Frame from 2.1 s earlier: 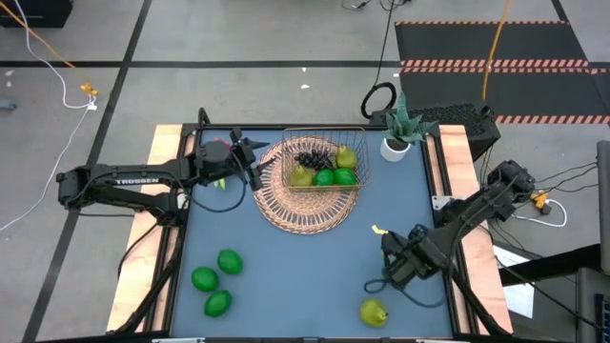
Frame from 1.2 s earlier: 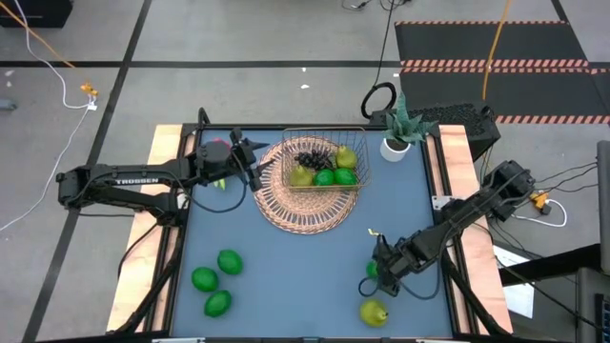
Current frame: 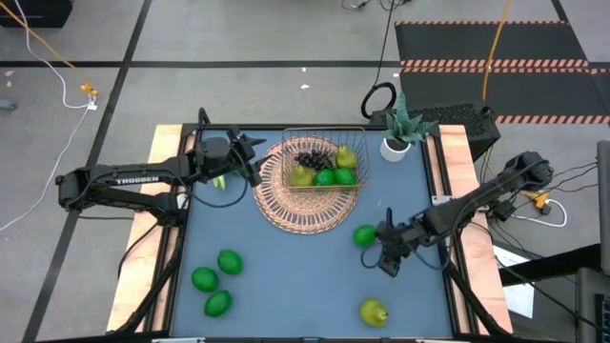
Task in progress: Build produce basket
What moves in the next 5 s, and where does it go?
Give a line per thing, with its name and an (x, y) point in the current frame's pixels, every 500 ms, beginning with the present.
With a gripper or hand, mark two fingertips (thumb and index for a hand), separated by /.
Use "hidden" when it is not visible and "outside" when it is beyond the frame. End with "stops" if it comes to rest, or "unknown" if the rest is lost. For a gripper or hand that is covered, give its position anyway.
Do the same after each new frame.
green lime: (365, 236) (362, 233) (364, 239) (367, 233) (362, 223) (344, 191) (327, 159) (325, 151) stops
robot's left gripper: (267, 141)/(273, 155) (267, 141)/(273, 155) (266, 142)/(272, 156) (265, 140)/(271, 153) (264, 140)/(271, 153) (265, 139)/(271, 153) (265, 139)/(272, 152) (265, 139)/(272, 152) (270, 143)/(276, 156) (277, 144)/(283, 157) (280, 147)/(285, 161)
robot's right gripper: (379, 264)/(384, 256) (356, 235)/(361, 216) (363, 248)/(362, 228) (366, 241)/(364, 222) (359, 236)/(358, 220) (323, 192)/(327, 173) (317, 158)/(328, 145) (316, 159)/(330, 142) (314, 186)/(323, 166) (333, 250)/(332, 230) (374, 307)/(370, 291)

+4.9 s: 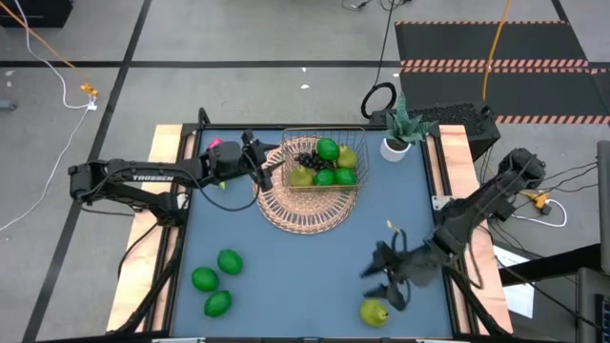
yellow-green pear: (374, 313) (374, 313) (374, 313) (374, 313) (376, 314) (380, 315) (379, 314) (378, 313) (378, 313) (377, 313) (353, 273)
robot's right gripper: (364, 296)/(361, 278) (384, 309)/(382, 292) (386, 314)/(385, 301) (380, 308)/(379, 293) (382, 311)/(378, 297) (384, 309)/(379, 299) (398, 309)/(392, 299) (395, 317)/(389, 307) (387, 326)/(381, 315) (386, 326)/(384, 323) (365, 295)/(365, 294)

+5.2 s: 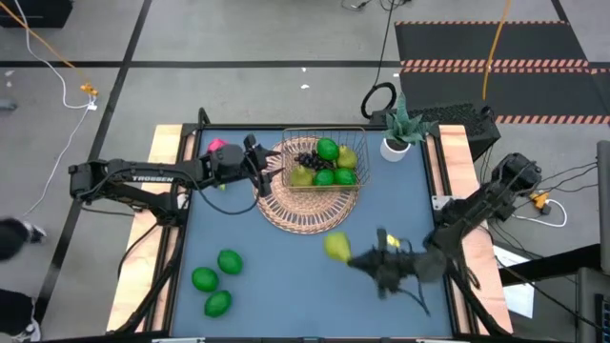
yellow-green pear: (337, 247) (325, 155) (316, 161) (315, 160) stops
robot's left gripper: (281, 154)/(285, 168) (271, 151)/(276, 166) (269, 151)/(274, 167) (269, 151)/(274, 166) (268, 156)/(272, 171) (261, 157)/(267, 170) (237, 151)/(247, 160) (228, 151)/(239, 158) (241, 171)/(252, 183) (243, 196)/(251, 207) (217, 199)/(228, 210)
robot's right gripper: (349, 265)/(349, 264) (328, 164)/(328, 163) (318, 164)/(318, 163) (317, 161)/(320, 157) (320, 153)/(327, 141) (317, 162)/(322, 149) (308, 167)/(313, 153) (314, 160)/(318, 147) (313, 152)/(319, 139) (296, 157)/(301, 143) (257, 197)/(258, 179)

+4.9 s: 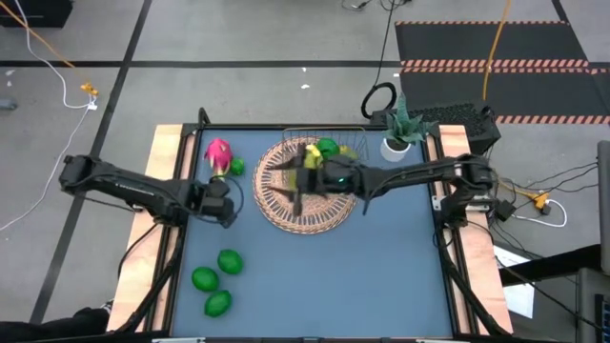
green lime: (230, 262) (230, 262) (229, 262) (225, 264) (224, 265) (225, 266) hidden hidden hidden (294, 162) (295, 155)
human hand: outside outside outside outside outside outside (88, 203)/(76, 218) outside (125, 7)/(133, 14) outside outside
robot's left gripper: (217, 198)/(229, 208) (213, 207)/(223, 219) (212, 215)/(220, 229) (211, 226)/(213, 242) (220, 237)/(215, 254) (225, 252)/(218, 269) (230, 254)/(223, 274) (221, 251)/(216, 268) (245, 229)/(242, 246) (290, 175)/(290, 193) (309, 137)/(313, 155)
robot's right gripper: (267, 188)/(268, 171) (239, 225)/(240, 206) (238, 248)/(237, 231) (236, 257)/(235, 234) (257, 258)/(255, 235) (266, 257)/(264, 235) (268, 256)/(267, 234) (269, 259)/(269, 237) (281, 252)/(283, 231) (310, 230)/(314, 209) (337, 214)/(341, 195)

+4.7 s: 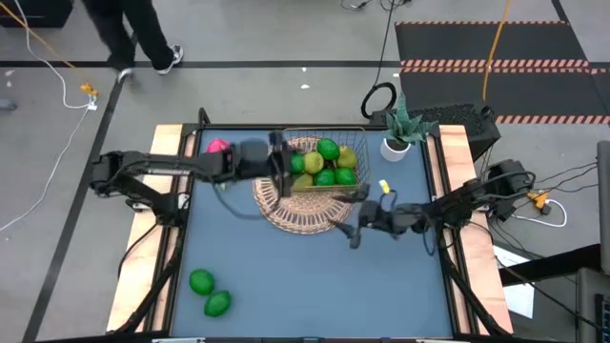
green lime: (294, 162) (296, 150) (295, 146) (295, 146) (295, 146) (295, 146) (295, 146) (295, 146) hidden hidden hidden
pink dragon fruit: (219, 159) (219, 159) (219, 159) (219, 159) (219, 159) (218, 159) (216, 160) (231, 159) (269, 150) (292, 148) (293, 155)
robot's left gripper: (305, 152)/(308, 171) (306, 132)/(312, 149) (286, 121)/(297, 142) (227, 134)/(245, 144) (213, 132)/(235, 140) (208, 145)/(228, 151) (210, 152)/(228, 158) (220, 137)/(235, 143) (272, 117)/(282, 131) (298, 133)/(307, 145) (295, 131)/(308, 146)
robot's right gripper: (325, 219)/(330, 198) (336, 214)/(341, 195) (336, 215)/(340, 196) (336, 218)/(339, 200) (336, 220)/(339, 202) (335, 221)/(339, 204) (335, 221)/(339, 205) (335, 219)/(340, 202) (336, 214)/(342, 198) stops

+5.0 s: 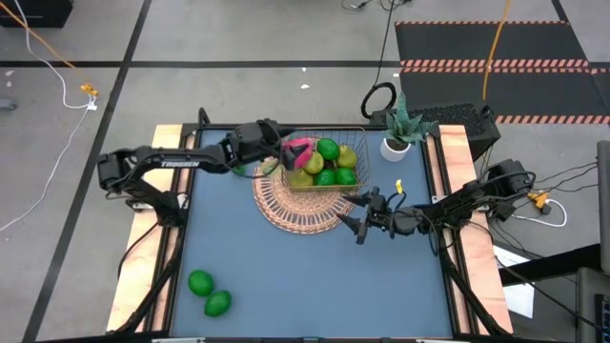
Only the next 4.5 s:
small green fruit: (238, 168) (237, 167) (236, 166) (236, 167) hidden hidden hidden hidden (323, 148) (326, 152)
robot's left gripper: (295, 131)/(308, 146) (272, 126)/(284, 145) (227, 145)/(247, 154) (223, 155)/(243, 156) (228, 163)/(247, 164) (234, 164)/(244, 165) (254, 144)/(263, 151) (279, 125)/(287, 135) (326, 138)/(331, 151) (325, 136)/(329, 150)

